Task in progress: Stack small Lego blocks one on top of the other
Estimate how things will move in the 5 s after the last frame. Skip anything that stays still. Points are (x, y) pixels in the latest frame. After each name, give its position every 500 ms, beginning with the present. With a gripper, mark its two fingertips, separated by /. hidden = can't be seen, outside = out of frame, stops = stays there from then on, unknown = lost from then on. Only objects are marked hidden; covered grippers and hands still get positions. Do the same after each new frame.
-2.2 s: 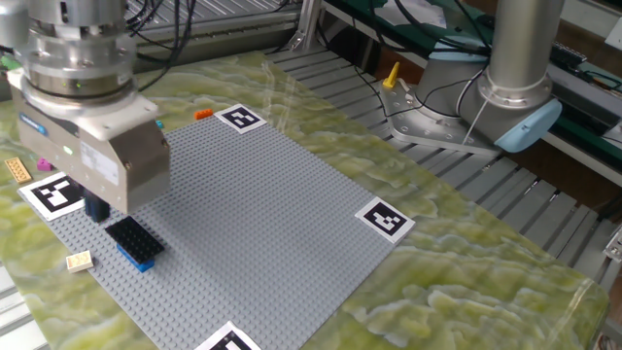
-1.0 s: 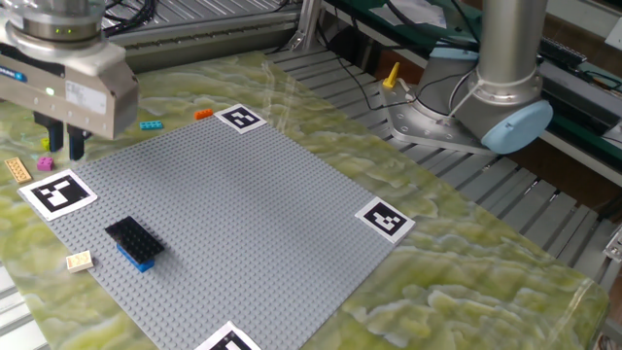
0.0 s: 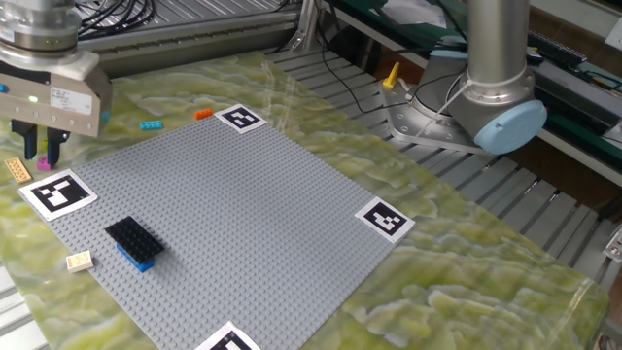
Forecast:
small magenta Lego brick: (45, 164) (45, 164) (45, 164) (45, 164) (45, 164) (48, 160) (57, 160) (87, 178) (104, 197) (113, 214) (121, 225)
robot gripper: (30, 157)/(52, 162) (30, 163)/(53, 168) (32, 164)/(54, 169) (34, 164)/(54, 169) (36, 164)/(55, 168) (38, 160)/(57, 164) (47, 161)/(65, 165) (80, 177)/(95, 185) (98, 194)/(112, 204) (106, 210)/(120, 222) (115, 220)/(128, 233)

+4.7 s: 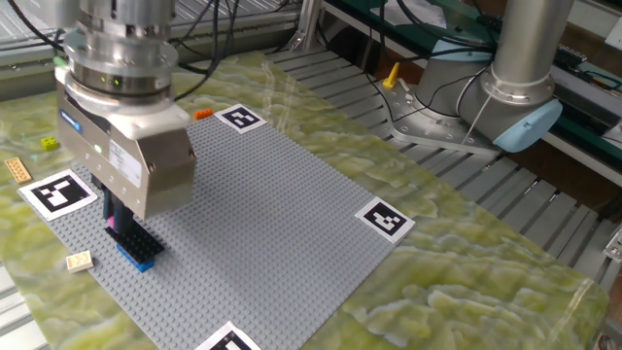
small magenta Lego brick: (116, 222) (124, 227) (130, 231) stops
robot gripper: (110, 217)/(122, 229) (118, 223)/(131, 235) (124, 227)/(137, 239) stops

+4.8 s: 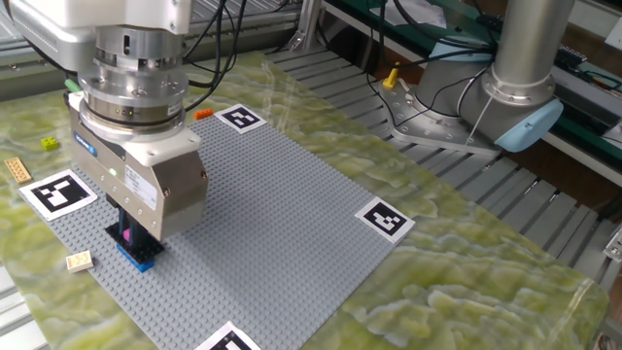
robot gripper: (125, 230)/(139, 243) (125, 230)/(139, 243) (122, 229)/(138, 242) (121, 227)/(141, 244) (121, 224)/(149, 246) (127, 222)/(158, 245) (135, 229)/(157, 247) (135, 230)/(162, 252) (133, 227)/(163, 251) (132, 223)/(163, 248) (125, 221)/(156, 245)

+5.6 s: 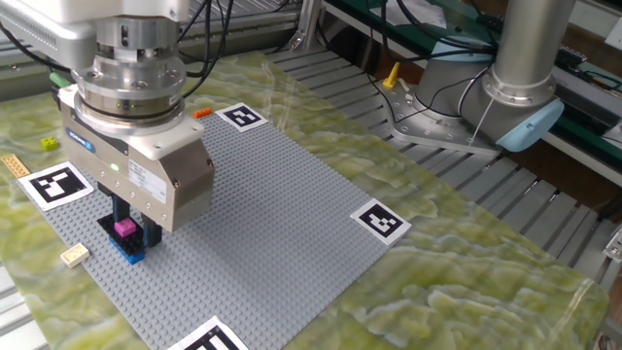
robot gripper: (121, 221)/(153, 245) (123, 222)/(154, 247) (123, 224)/(155, 249) (122, 225)/(154, 250) (122, 228)/(153, 252) (121, 229)/(153, 254) (123, 228)/(154, 253) (123, 227)/(155, 251) (124, 225)/(155, 250) (124, 225)/(155, 250) (109, 219)/(134, 241)

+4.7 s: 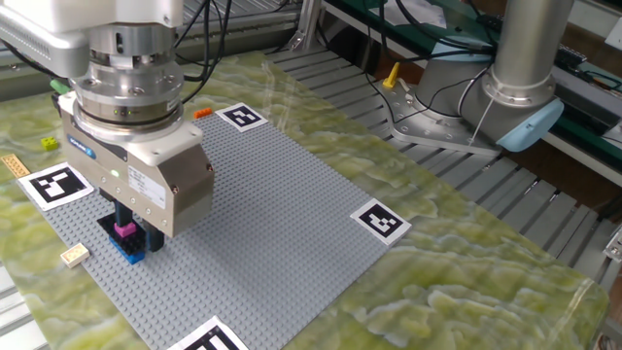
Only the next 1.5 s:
robot gripper: (124, 225)/(155, 250) (98, 216)/(120, 236) (69, 209)/(83, 223) (45, 207)/(56, 219)

